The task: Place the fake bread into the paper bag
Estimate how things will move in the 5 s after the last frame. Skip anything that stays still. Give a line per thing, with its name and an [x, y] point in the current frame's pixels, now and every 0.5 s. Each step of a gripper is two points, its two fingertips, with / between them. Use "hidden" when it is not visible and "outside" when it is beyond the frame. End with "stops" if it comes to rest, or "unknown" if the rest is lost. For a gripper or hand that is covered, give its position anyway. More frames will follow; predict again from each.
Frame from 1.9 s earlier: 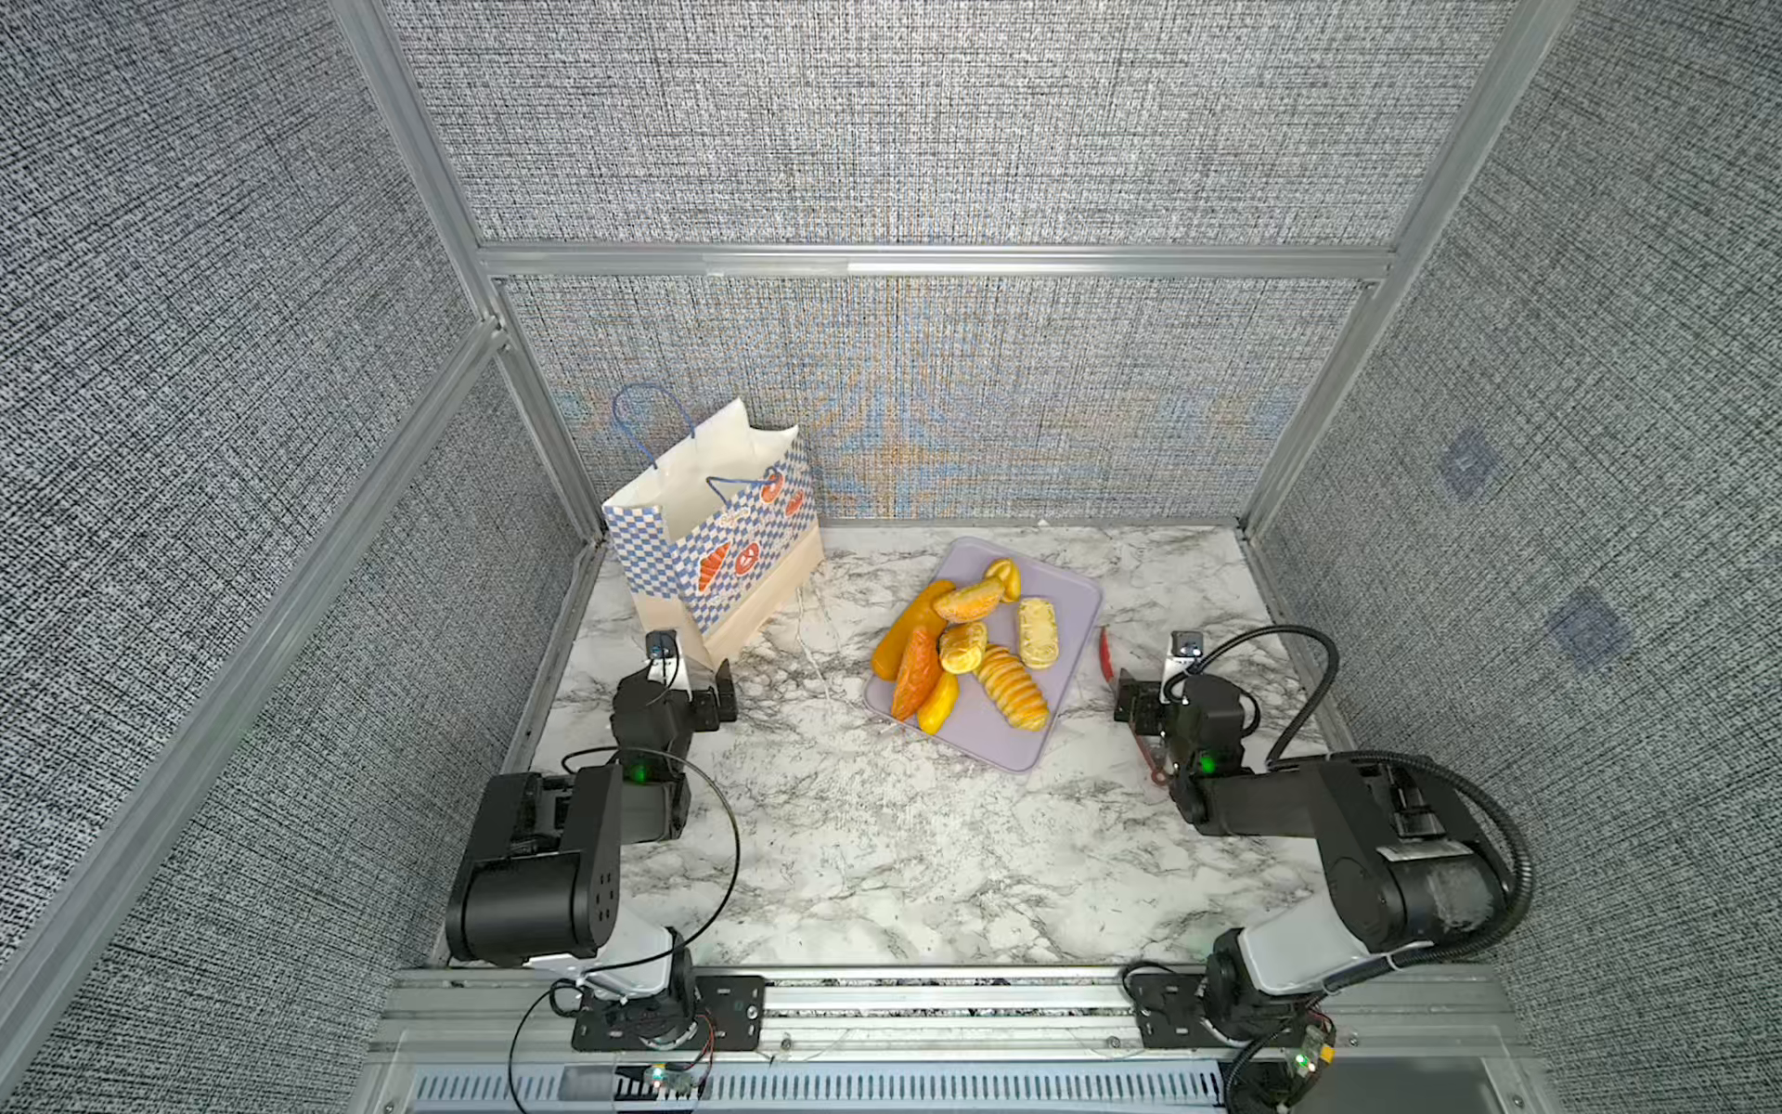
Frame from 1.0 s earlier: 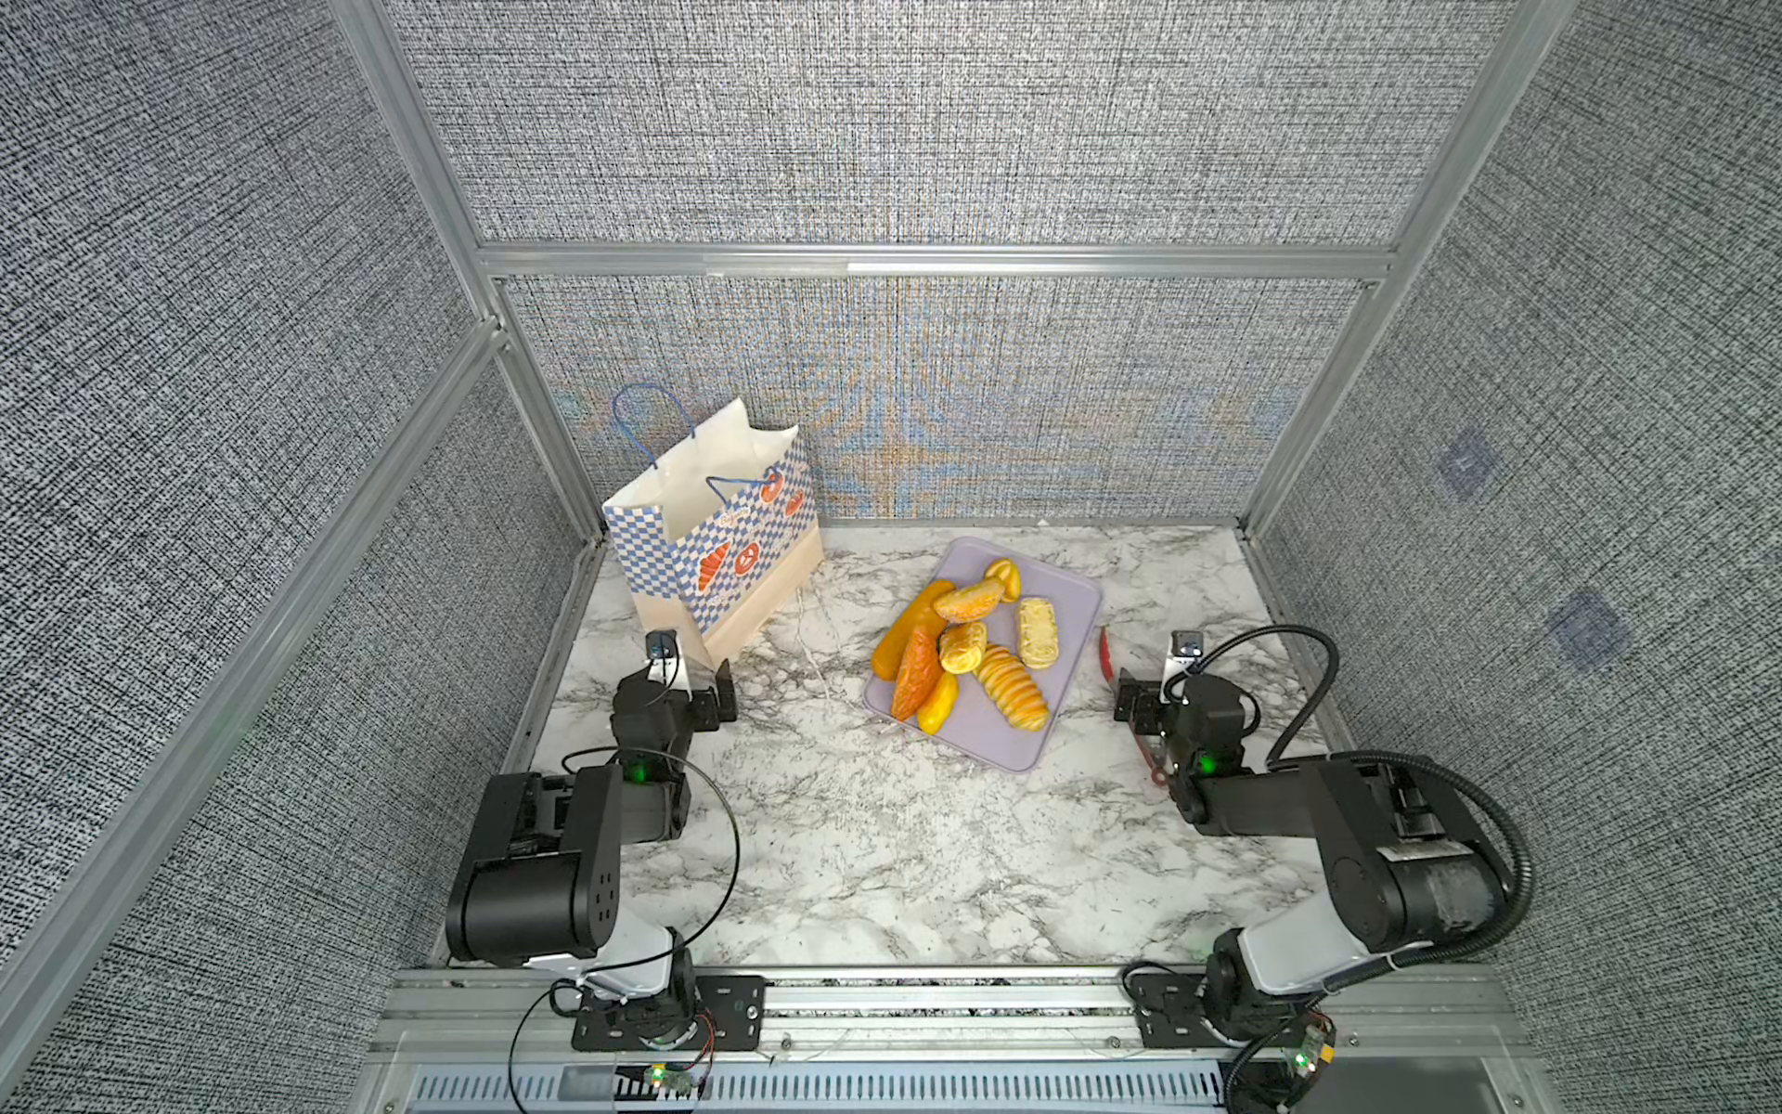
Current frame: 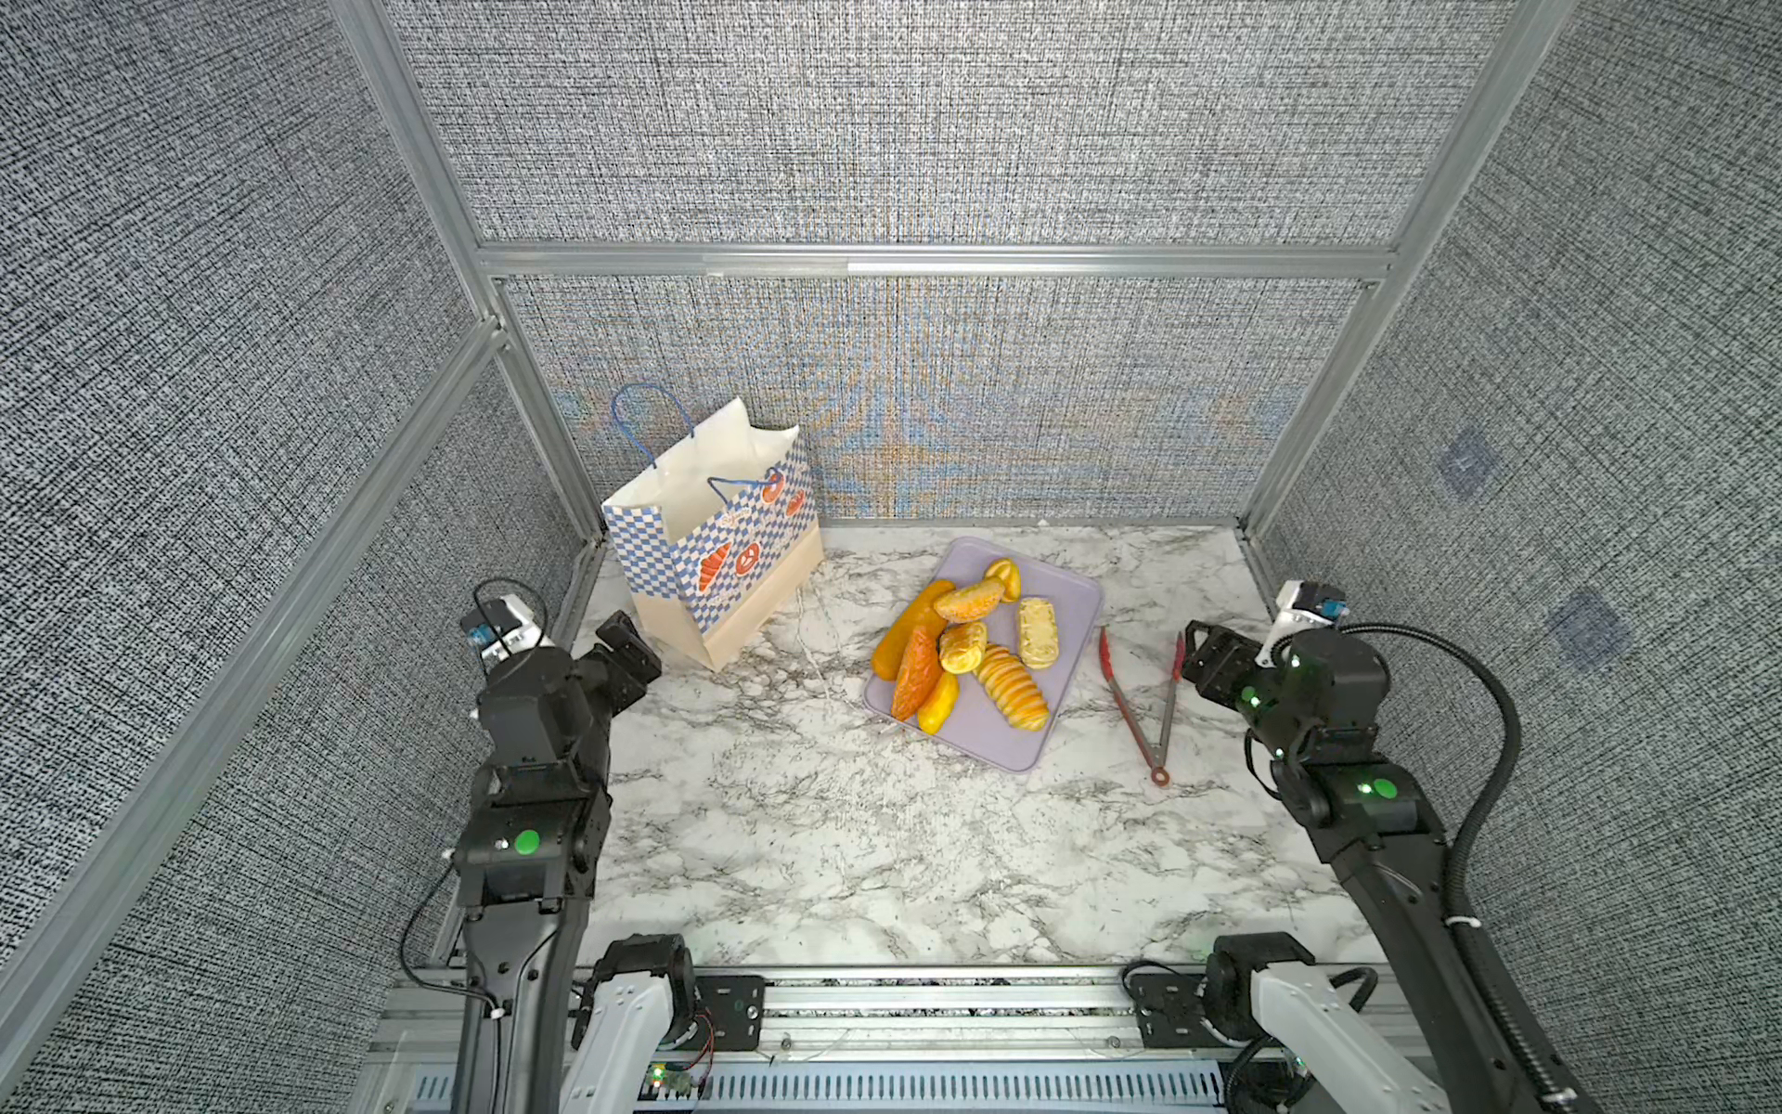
checkered paper bag: [716, 535] [716, 535] [716, 535] [716, 535] [715, 534] [712, 533] [707, 535] [727, 577] [728, 624] [727, 659] [735, 685]
robot's left gripper: [560, 658]/[623, 615] [560, 547]/[645, 518] [572, 487]/[642, 470] [572, 480]/[635, 469] [591, 477]/[643, 470] [622, 485]/[642, 482] [631, 485]/[631, 485] [659, 547]/[659, 547] [654, 601]/[654, 601] [657, 657]/[658, 657] [645, 696]/[683, 657]
robot's right gripper: [1189, 625]/[1240, 647] [1065, 631]/[1094, 634] [958, 688]/[995, 668] [905, 711]/[941, 683] [888, 710]/[925, 686] [896, 713]/[933, 692] [911, 704]/[960, 679] [979, 683]/[1043, 680] [1015, 659]/[1075, 666] [1013, 673]/[1072, 674] [1047, 655]/[1112, 667]

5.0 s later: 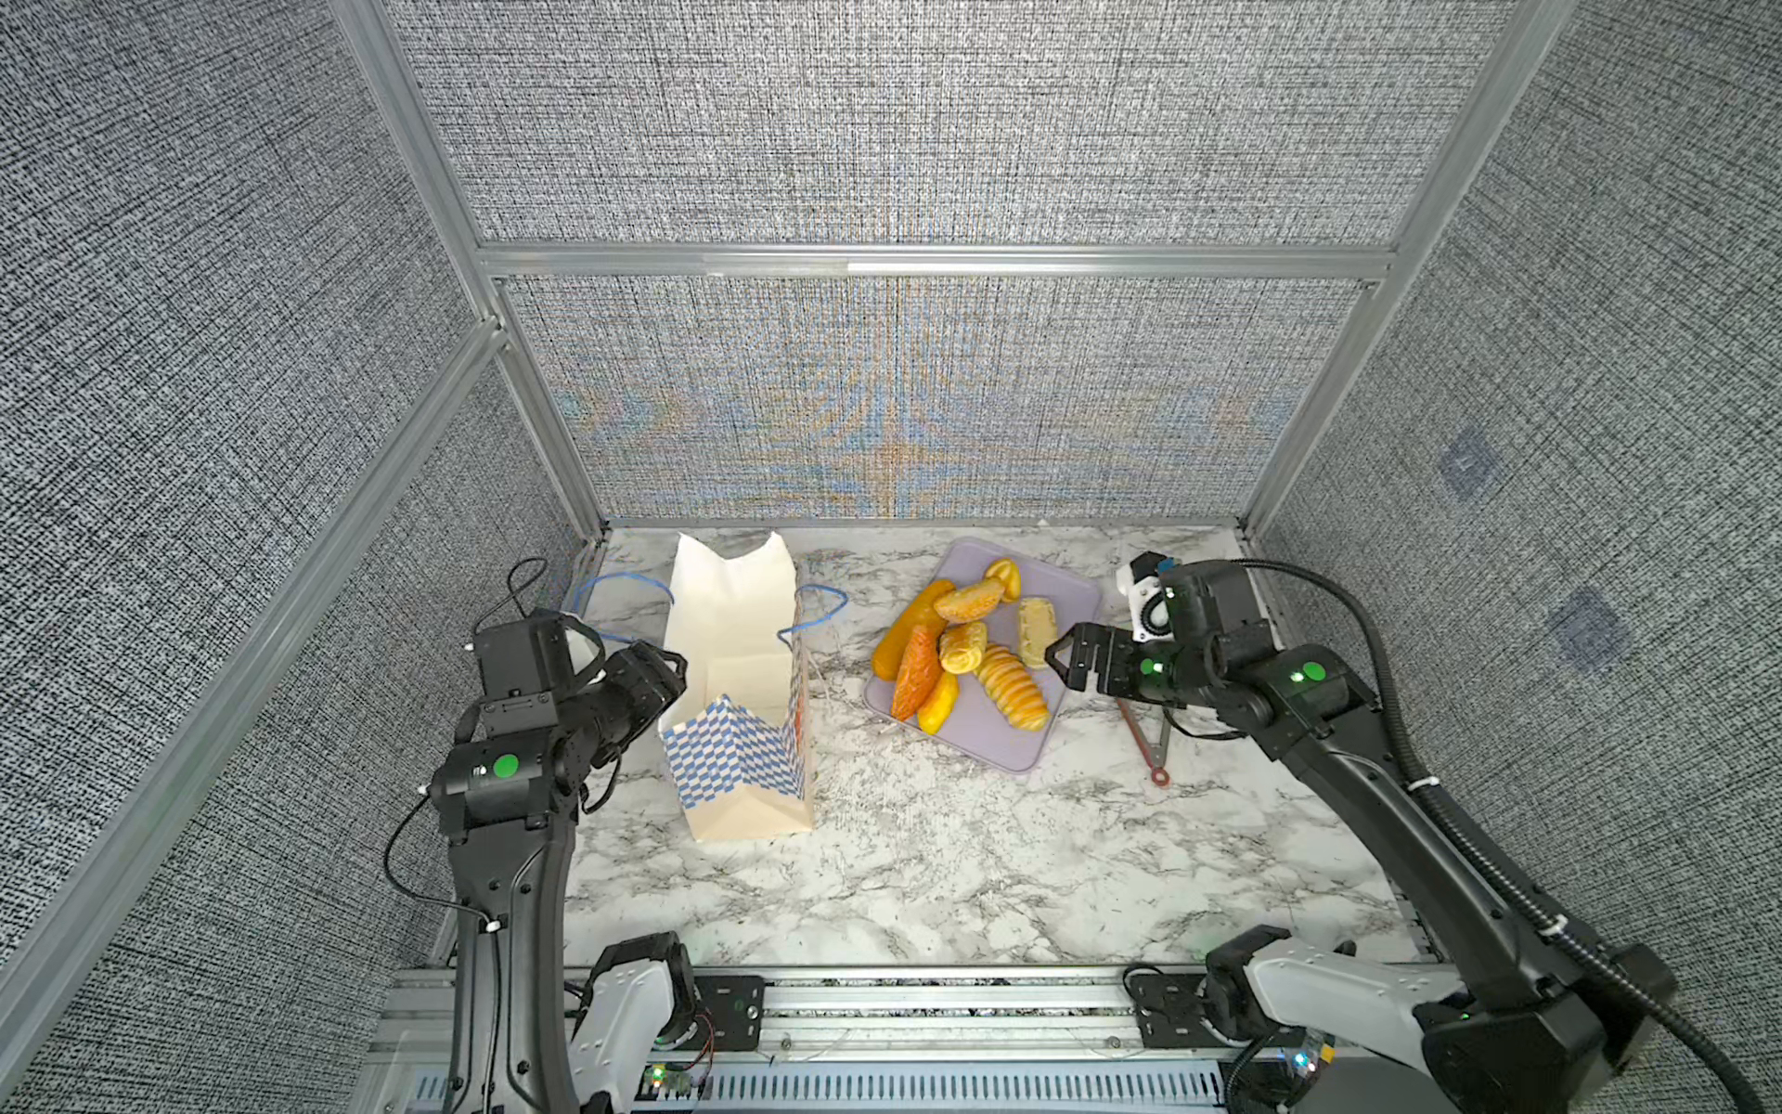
red tongs: [1142, 705] [1142, 705] [1142, 705] [1142, 705] [1141, 705] [1138, 705] [1140, 698] [1161, 667] [1177, 638] [1118, 647] [1059, 657]
robot's left gripper: [645, 696]/[683, 657] [604, 685]/[668, 637] [611, 680]/[683, 644] [613, 675]/[684, 641] [621, 681]/[690, 648] [621, 683]/[691, 649] [620, 681]/[689, 647] [617, 673]/[686, 639] [606, 666]/[679, 632] [599, 650]/[674, 617] [601, 679]/[677, 645]
robot's right gripper: [1047, 655]/[1112, 667] [1097, 664]/[1162, 687] [1133, 702]/[1202, 730] [1119, 726]/[1186, 743] [1116, 716]/[1179, 727] [1116, 719]/[1172, 727] [1123, 719]/[1165, 725] [1149, 689]/[1186, 695] [1160, 652]/[1195, 659] [1113, 660]/[1145, 662] [1053, 682]/[1082, 678]

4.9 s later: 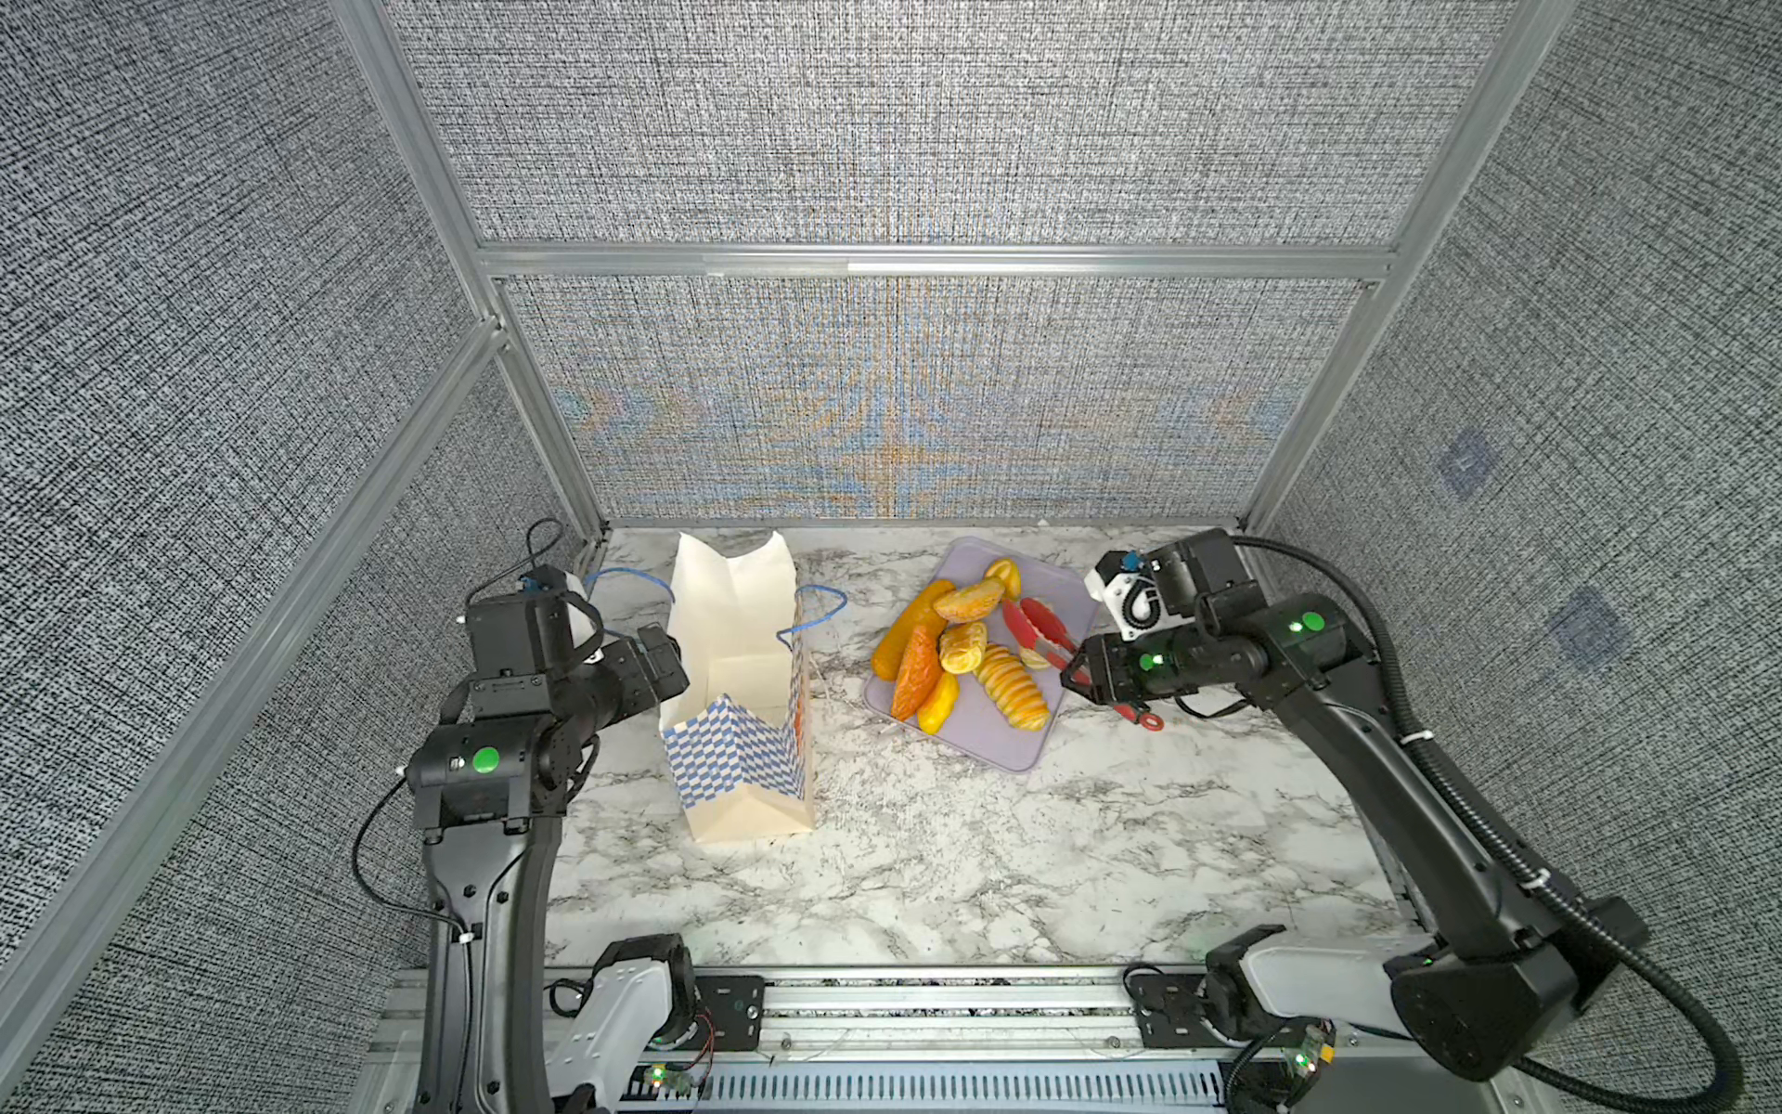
red tongs: [1072, 654] [1008, 666] [975, 660] [966, 663] [966, 665] [964, 670] [963, 669] [966, 666] [968, 661] [973, 651] [981, 633]
orange-brown bread loaf: [916, 668] [916, 668] [916, 668] [916, 668] [916, 668] [916, 671] [916, 671] [914, 669] [913, 664] [916, 654] [923, 627]
robot's left gripper: [599, 674]/[676, 640] [611, 692]/[685, 659] [619, 697]/[689, 665] [627, 696]/[686, 669] [667, 682]/[678, 676] stops
robot's right gripper: [1063, 679]/[1093, 676] [1007, 688]/[1036, 682] [970, 678]/[1003, 668] [962, 679]/[999, 666] [961, 684]/[999, 670] [953, 689]/[992, 675] [951, 688]/[985, 675] [959, 684]/[985, 675] [966, 681]/[989, 673] [972, 673]/[995, 666] [985, 657]/[1008, 650]

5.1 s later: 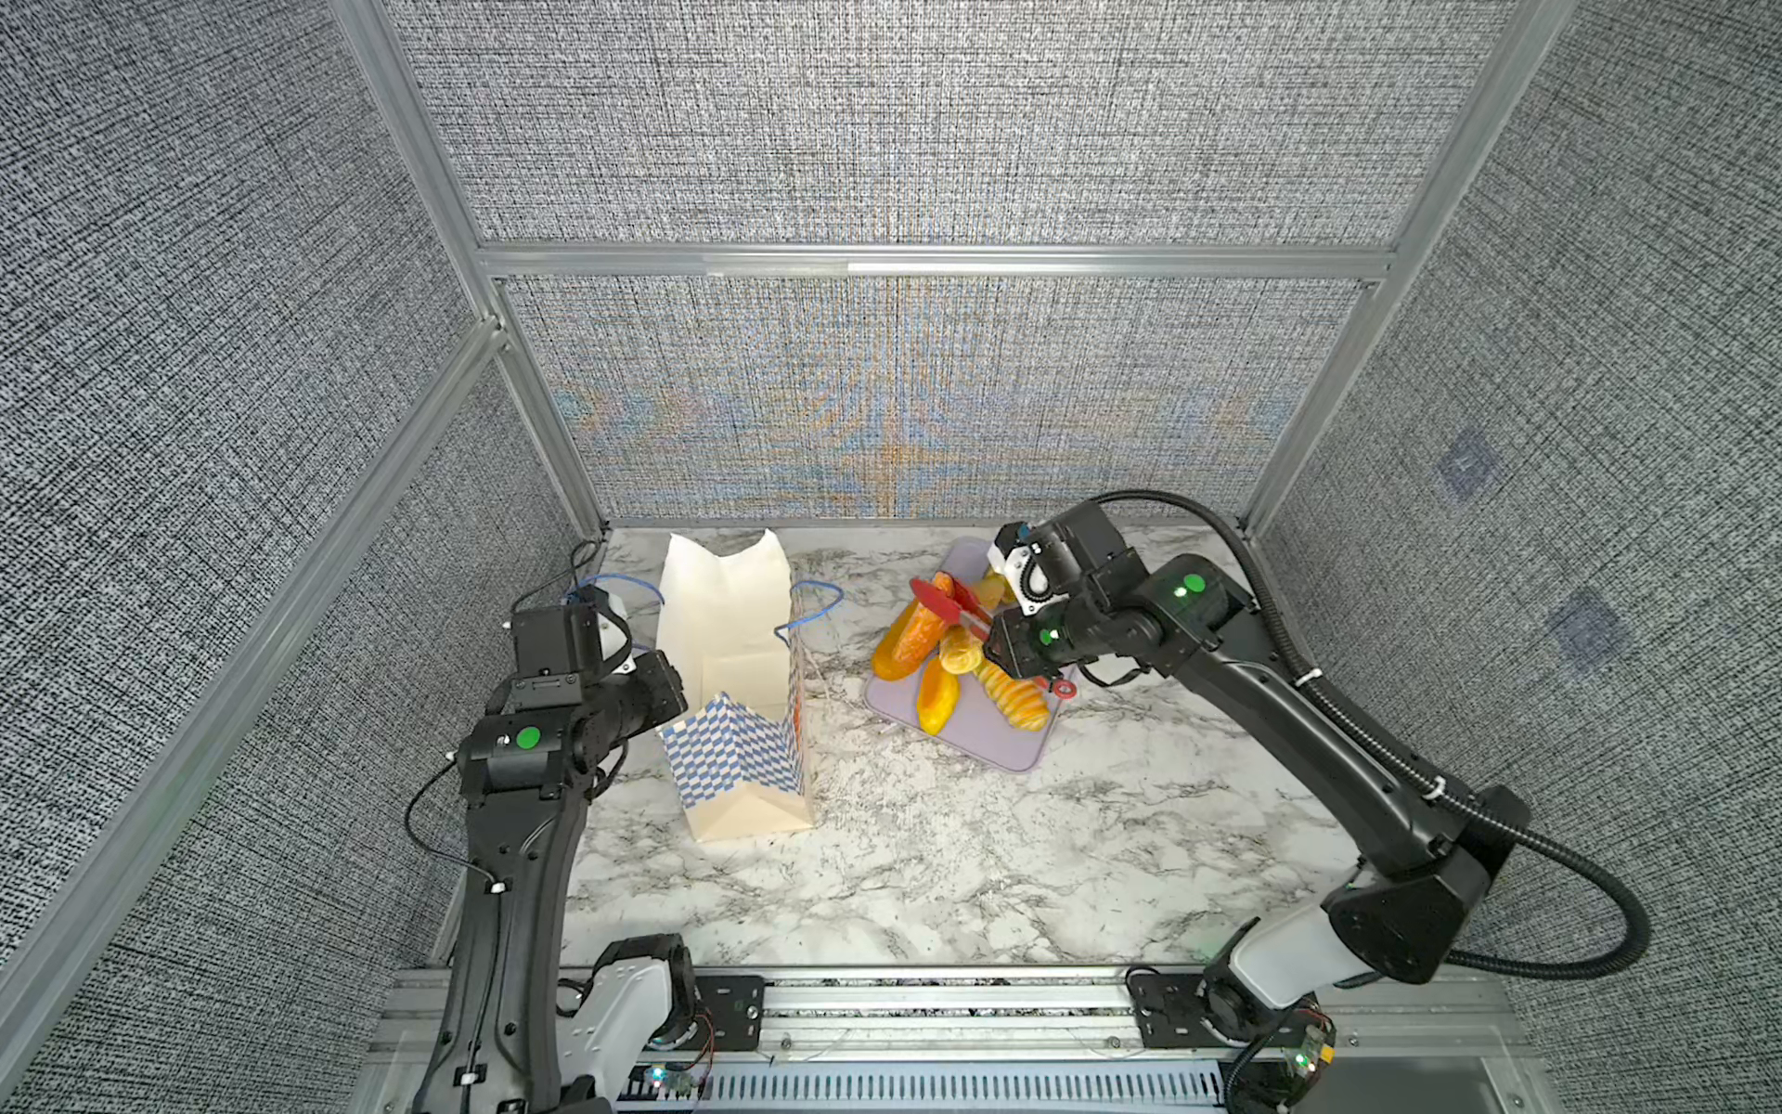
red tongs: [983, 629] [986, 582] [980, 538] [947, 518] [855, 526] [816, 568] [802, 607] [810, 610] [810, 610] [884, 597] [957, 584]
orange-brown bread loaf: [925, 621] [922, 568] [905, 515] [866, 496] [766, 510] [741, 563] [743, 613] [754, 615] [752, 663] [753, 679] [754, 695]
robot's right gripper: [986, 650]/[1010, 643] [991, 607]/[1015, 601] [985, 566]/[1009, 559] [956, 549]/[978, 542] [872, 561]/[892, 548] [836, 597]/[856, 581] [827, 634]/[846, 616] [824, 645]/[851, 618] [824, 645]/[854, 614] [845, 618]/[879, 587] [932, 582]/[970, 562]

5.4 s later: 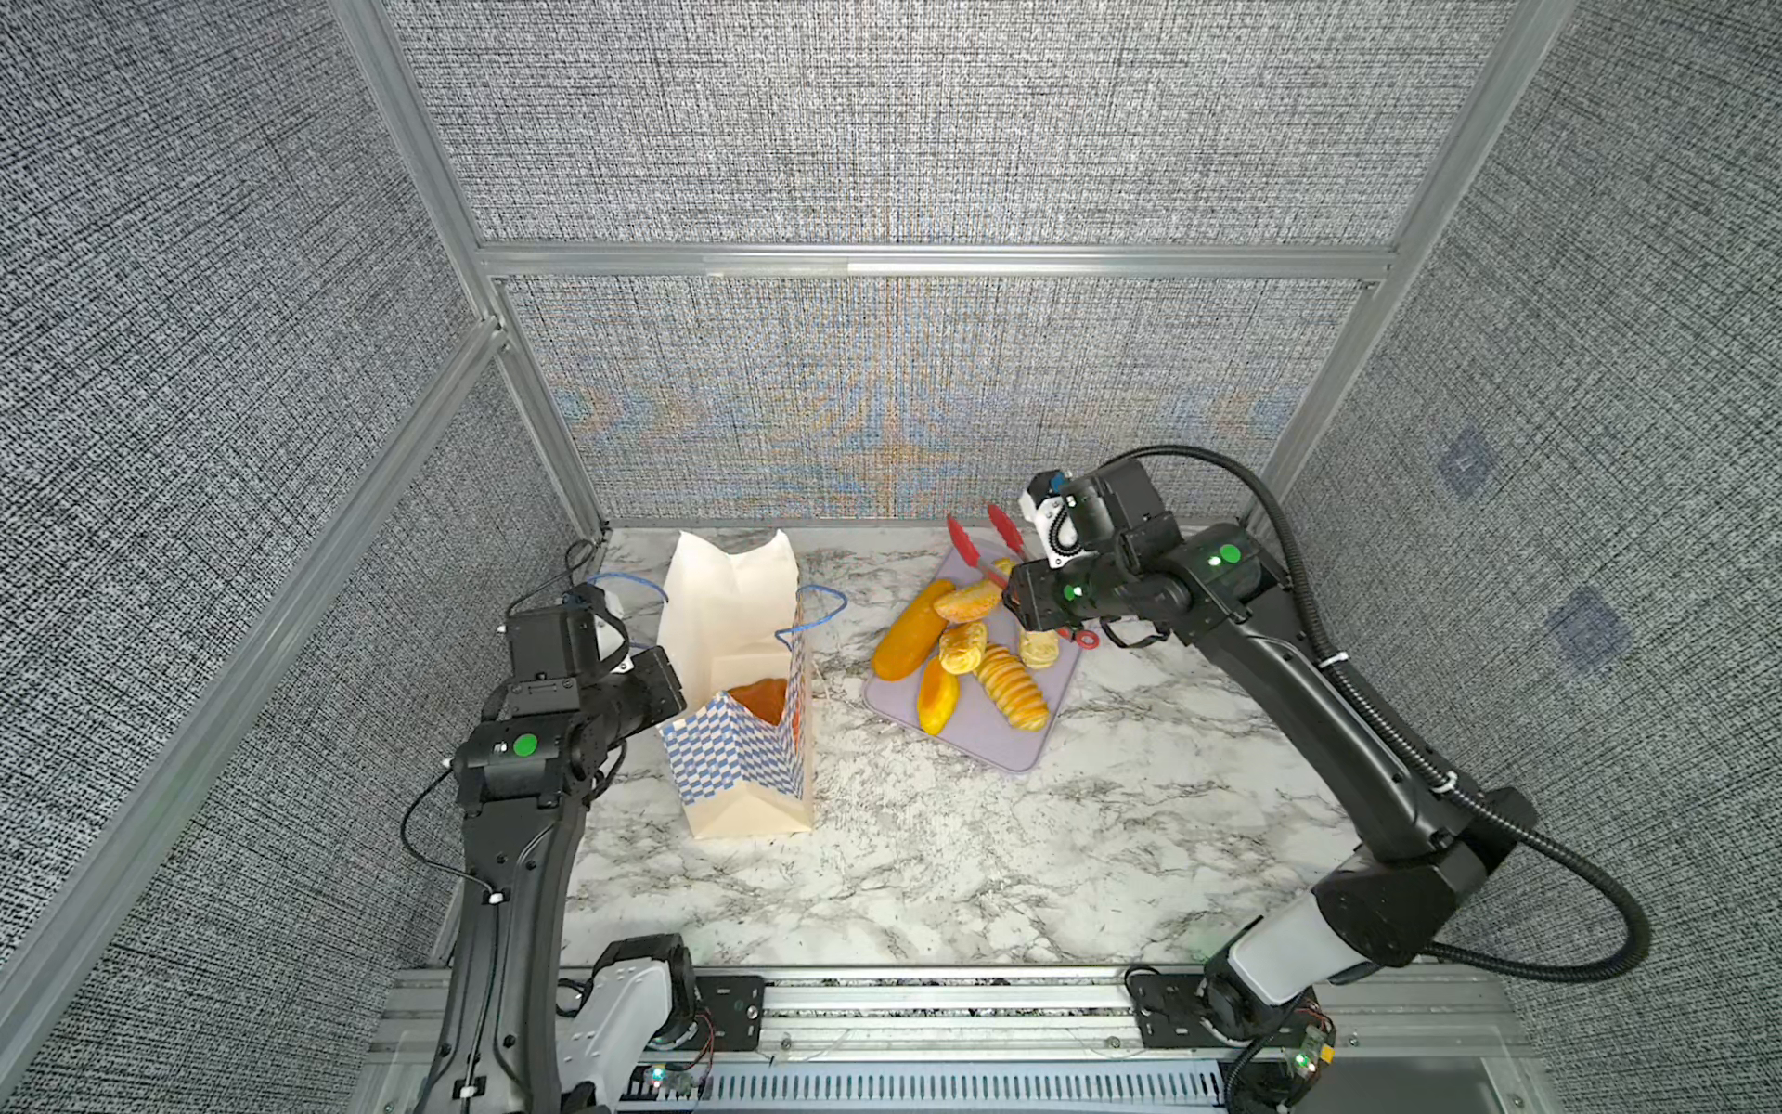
red tongs: [1016, 574] [1052, 609] [1065, 633] [1066, 648] [1062, 649] [1054, 649] [1051, 648] [1050, 646] [1053, 644] [1058, 638] [1060, 627]
robot's right gripper: [1005, 598]/[1044, 588] [1041, 626]/[1079, 622] [1056, 651]/[1092, 649] [1059, 664]/[1095, 663] [1051, 668]/[1093, 668] [1043, 668]/[1086, 668] [1039, 667]/[1079, 667] [1041, 668]/[1076, 668] [1047, 667]/[1079, 668] [1053, 657]/[1083, 657] [1057, 643]/[1087, 645]

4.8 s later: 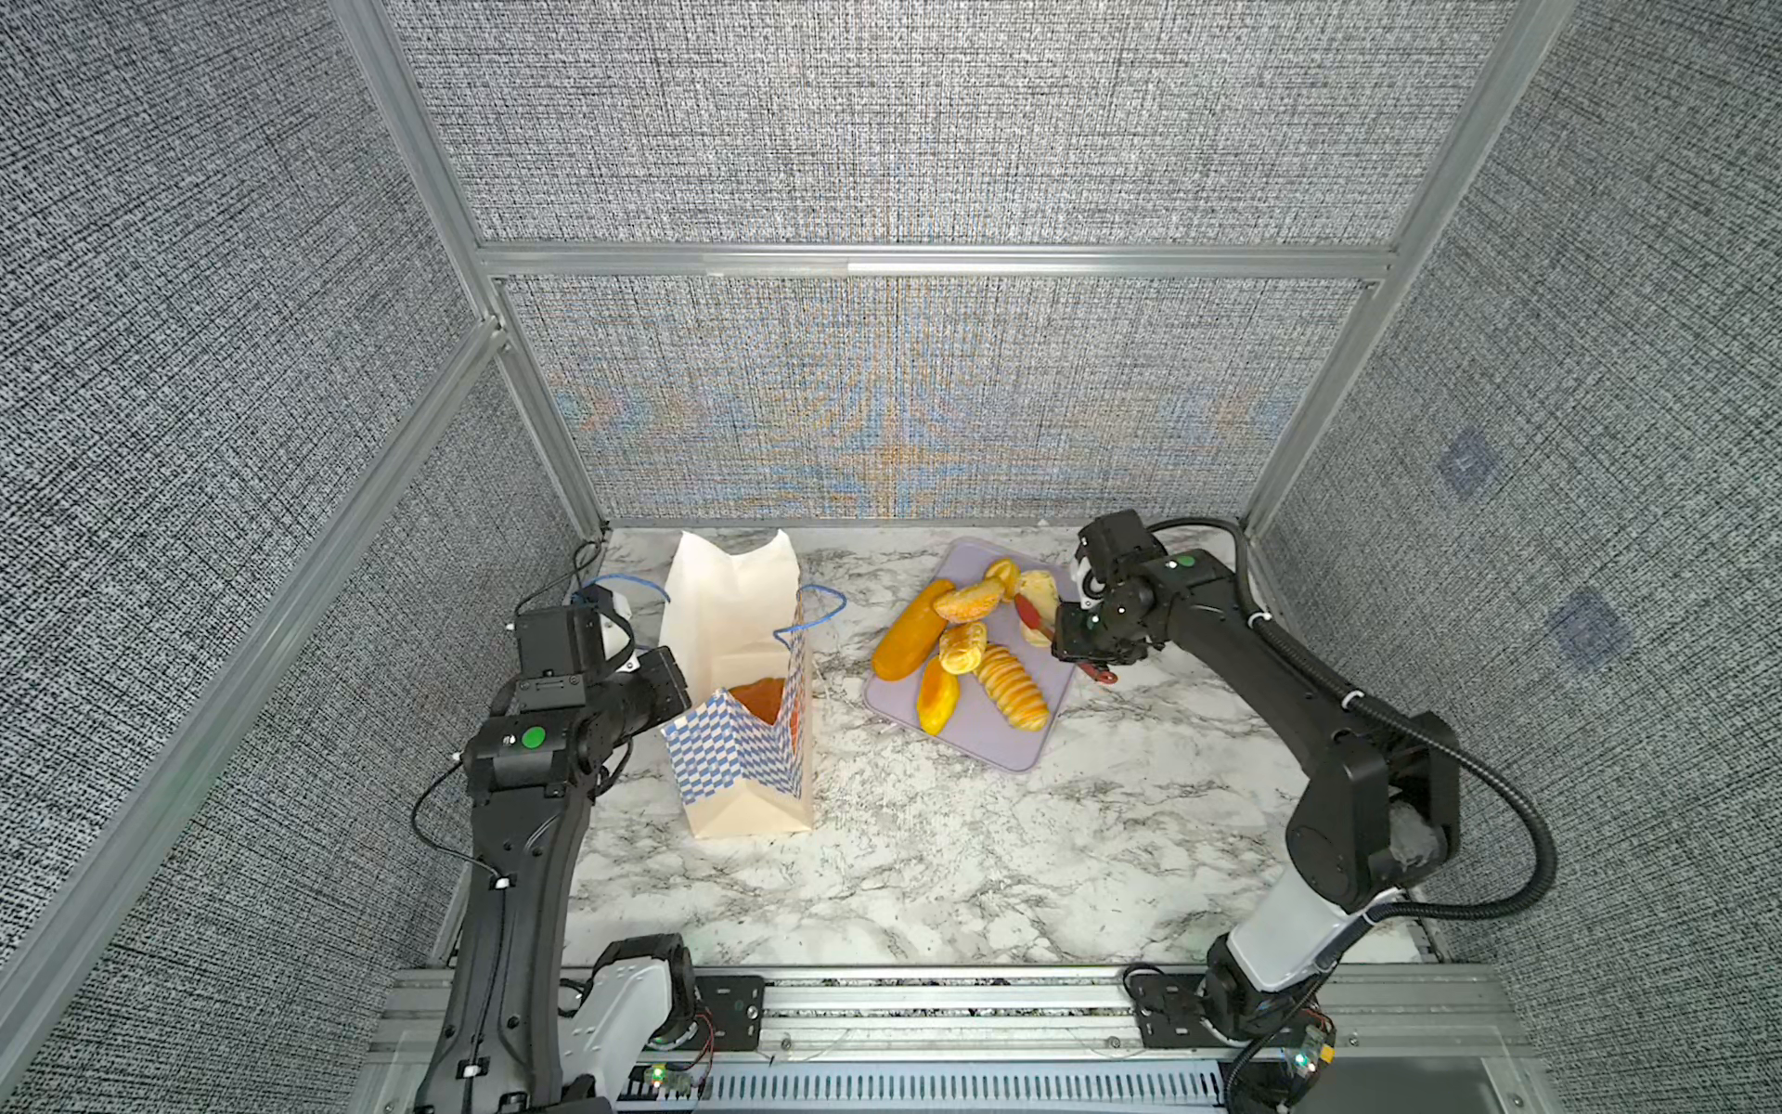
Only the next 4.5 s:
red tongs: [1061, 632] [1058, 618] [1041, 610] [1019, 599] [993, 580] [954, 564] [908, 565] [861, 572] [823, 585] [807, 601]
pale yellow bread roll: [1039, 604] [1033, 590] [1000, 579] [972, 565] [943, 545] [902, 525] [851, 524] [801, 526] [762, 538] [748, 558]
robot's right gripper: [1056, 650]/[1086, 651] [1054, 638]/[1084, 641] [1032, 627]/[1059, 632] [1011, 616]/[1034, 623] [994, 598]/[1014, 607] [953, 586]/[974, 592] [916, 587]/[938, 586] [873, 594]/[897, 587] [842, 608]/[868, 596] [825, 627]/[852, 612]

